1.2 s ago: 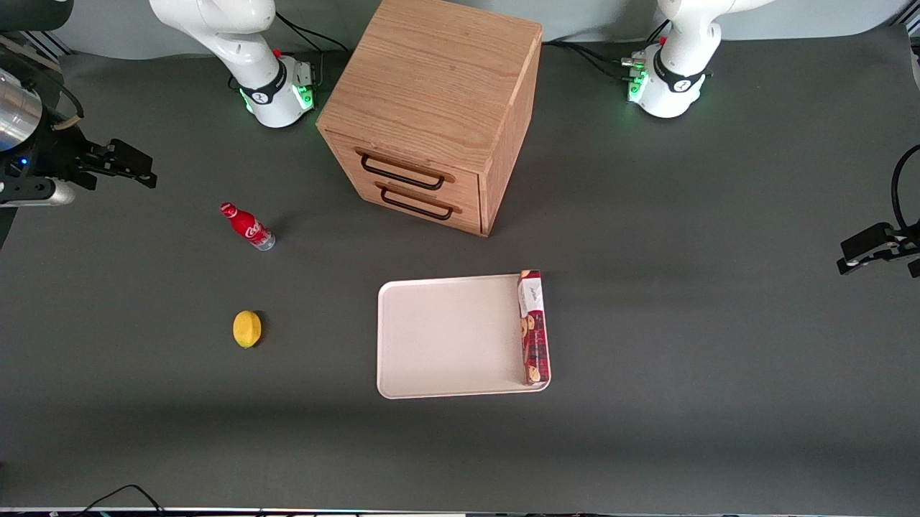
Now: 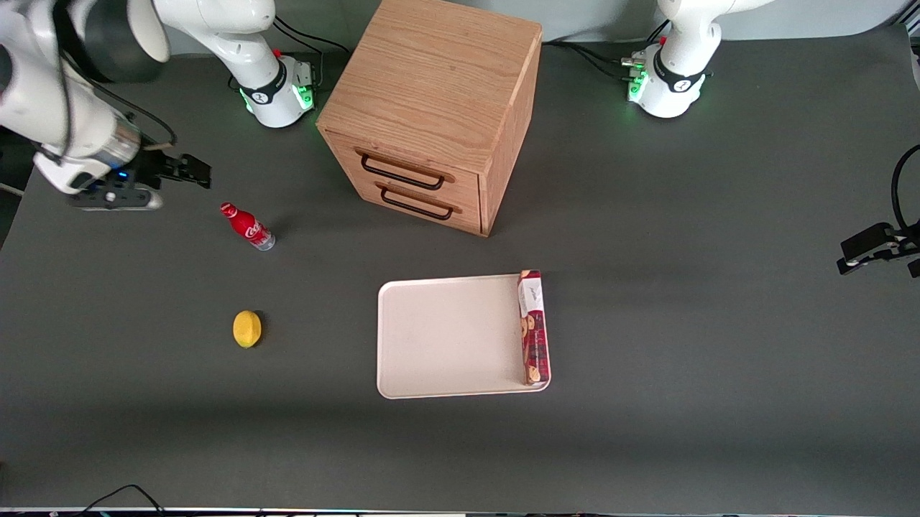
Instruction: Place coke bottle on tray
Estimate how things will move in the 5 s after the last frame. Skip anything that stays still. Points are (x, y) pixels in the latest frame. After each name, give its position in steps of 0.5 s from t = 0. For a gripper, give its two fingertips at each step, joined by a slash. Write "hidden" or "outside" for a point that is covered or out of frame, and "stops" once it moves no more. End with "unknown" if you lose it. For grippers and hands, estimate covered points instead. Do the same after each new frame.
red coke bottle: (250, 228) (250, 228) (250, 228) (247, 228) (222, 217) (241, 233) (329, 285) (390, 319) stops
gripper: (161, 186)/(207, 185) (207, 206)/(245, 205) (217, 213)/(243, 212) (226, 215)/(239, 214) (186, 202)/(201, 201) (187, 202)/(205, 198) (309, 272)/(325, 274) (376, 304)/(390, 308) (367, 305)/(396, 314) (274, 261)/(326, 273) (106, 156)/(166, 162)

